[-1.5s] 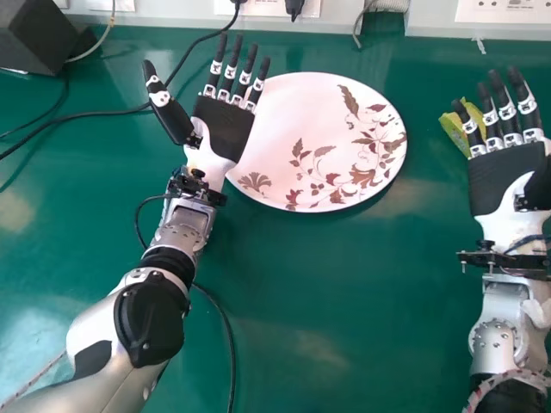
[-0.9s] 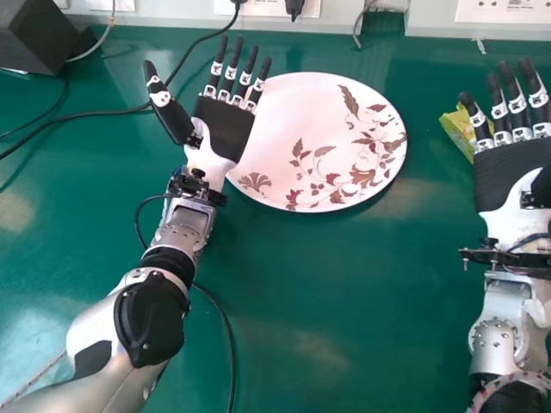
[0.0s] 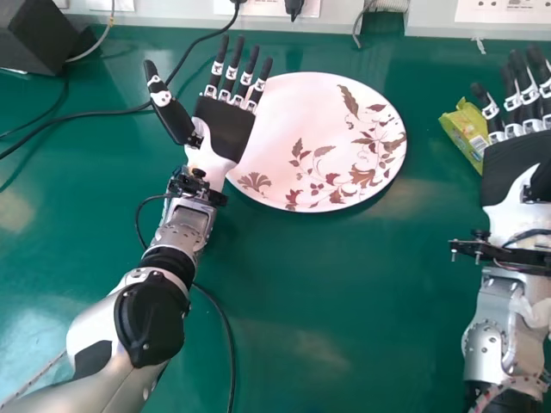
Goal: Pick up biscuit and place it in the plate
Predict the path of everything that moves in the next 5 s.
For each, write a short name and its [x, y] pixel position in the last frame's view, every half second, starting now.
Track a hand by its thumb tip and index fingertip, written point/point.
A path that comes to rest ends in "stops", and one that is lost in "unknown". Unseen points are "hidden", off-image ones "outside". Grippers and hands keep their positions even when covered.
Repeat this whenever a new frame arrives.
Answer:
right robot hand: [549, 96]/[532, 49] [543, 82]/[525, 43] [536, 68]/[518, 37] [516, 63]/[512, 30] [487, 62]/[507, 23] [458, 62]/[503, 15] [442, 72]/[497, 25] [426, 83]/[491, 35] [419, 92]/[489, 44] [411, 110]/[490, 63] [415, 107]/[502, 64]

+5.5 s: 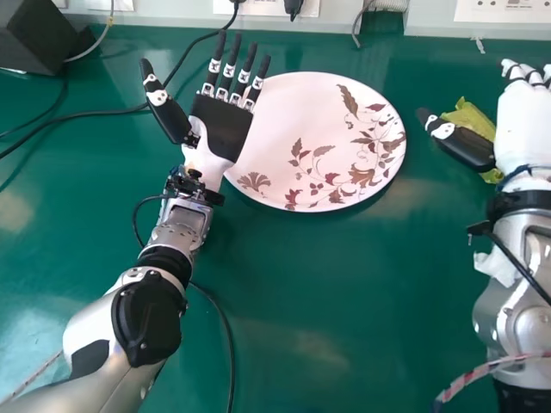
right robot hand: [421, 112]/[504, 73] [422, 120]/[498, 84] [425, 128]/[494, 95] [430, 134]/[495, 105] [433, 137]/[498, 110] [434, 143]/[495, 116] [433, 150]/[493, 124] [437, 154]/[497, 129] [441, 156]/[501, 132] stops

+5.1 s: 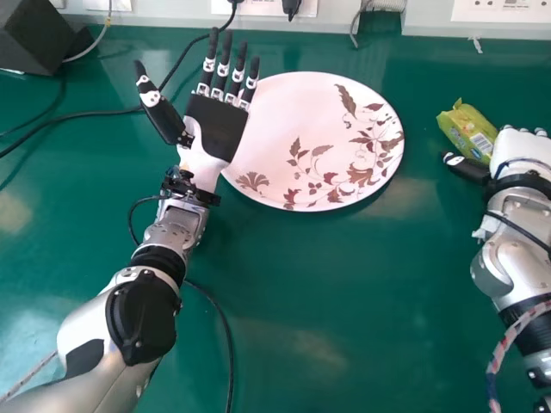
yellow-green biscuit packet: [474, 141] [473, 141] [472, 141] [472, 141] [474, 140] [474, 140] [471, 141] [468, 141] [468, 134] [468, 128] [461, 116]
left robot hand: [138, 62]/[214, 29] [133, 65]/[209, 29] [128, 69]/[202, 31] [128, 74]/[199, 35] [128, 77]/[197, 36] [128, 71]/[198, 28] [131, 67]/[202, 25] [135, 64]/[206, 23] [137, 60]/[208, 20] [139, 57]/[210, 16] [142, 54]/[214, 15]
right robot hand: [443, 156]/[500, 132] [446, 155]/[497, 133] [451, 152]/[495, 134] [454, 148]/[495, 134] [456, 147]/[497, 134] [455, 147]/[496, 134] [452, 148]/[493, 134] [449, 146]/[491, 132] [449, 138]/[494, 125] [449, 130]/[497, 118] [442, 120]/[490, 106]

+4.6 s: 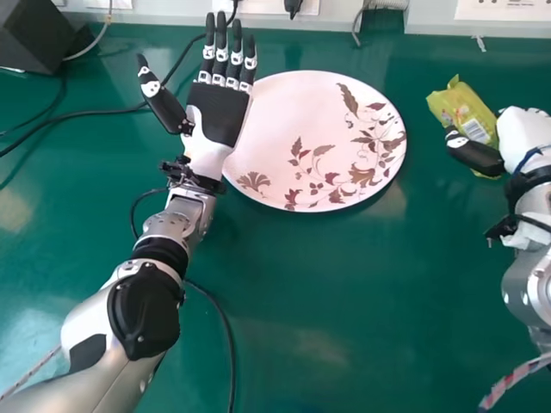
yellow-green biscuit packet: [468, 127] [460, 113] [451, 99] [439, 92] [424, 88] [412, 92] [392, 105] [373, 117] [356, 124] [342, 134] [337, 131]
left robot hand: [139, 56]/[210, 15] [142, 53]/[215, 15] [145, 50]/[221, 15] [146, 49]/[223, 14] [146, 48]/[224, 14] [148, 46]/[226, 15] [150, 46]/[226, 14] stops
right robot hand: [449, 128]/[498, 116] [440, 118]/[489, 104] [431, 107]/[480, 92] [419, 103]/[467, 85] [405, 102]/[452, 82] [395, 108]/[438, 86] [376, 119]/[415, 96] [356, 130]/[393, 105] [341, 139]/[374, 113] [328, 147]/[359, 121] [323, 143]/[354, 118]

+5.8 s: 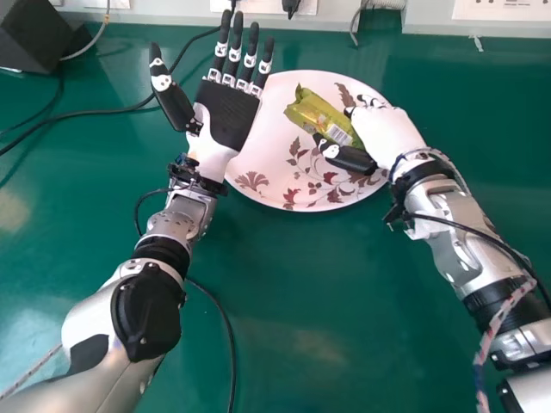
yellow-green biscuit packet: [330, 125] [326, 124] [322, 124] [320, 124] [318, 124] [317, 125] [313, 132] [310, 135] [311, 135] [314, 135] [316, 134]
left robot hand: [154, 45]/[227, 12] [152, 46]/[227, 12] [149, 46]/[226, 11] [148, 47]/[225, 11] [147, 48]/[224, 12] [146, 48]/[223, 12] [144, 54]/[217, 17] stops
right robot hand: [316, 136]/[347, 113] [312, 136]/[341, 112] [308, 136]/[336, 110] [306, 136]/[333, 110] [305, 137]/[332, 111] [304, 138]/[330, 111] [295, 149]/[322, 115] [289, 158]/[318, 117] [289, 155]/[320, 113] [294, 144]/[326, 106] [299, 133]/[332, 99]

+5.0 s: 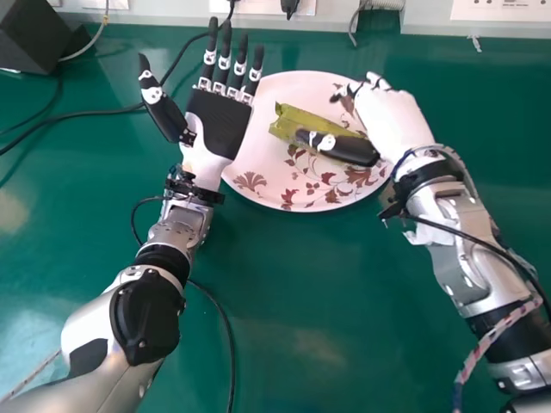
left robot hand: [142, 56]/[214, 19] [143, 55]/[215, 21] [145, 55]/[216, 22] [146, 55]/[217, 22] [144, 56]/[215, 23] [145, 57]/[216, 24] [148, 56]/[217, 25] [146, 55]/[213, 25] [138, 56]/[206, 25] [126, 58]/[197, 24] [114, 60]/[189, 24]
right robot hand: [299, 133]/[332, 99] [307, 121]/[343, 87] [318, 108]/[355, 75] [336, 94]/[372, 59] [355, 79]/[390, 28] [384, 69]/[406, 25] [423, 60]/[421, 20] [453, 56]/[431, 15] [481, 63]/[445, 15] [510, 75]/[462, 16] [539, 88]/[479, 17]

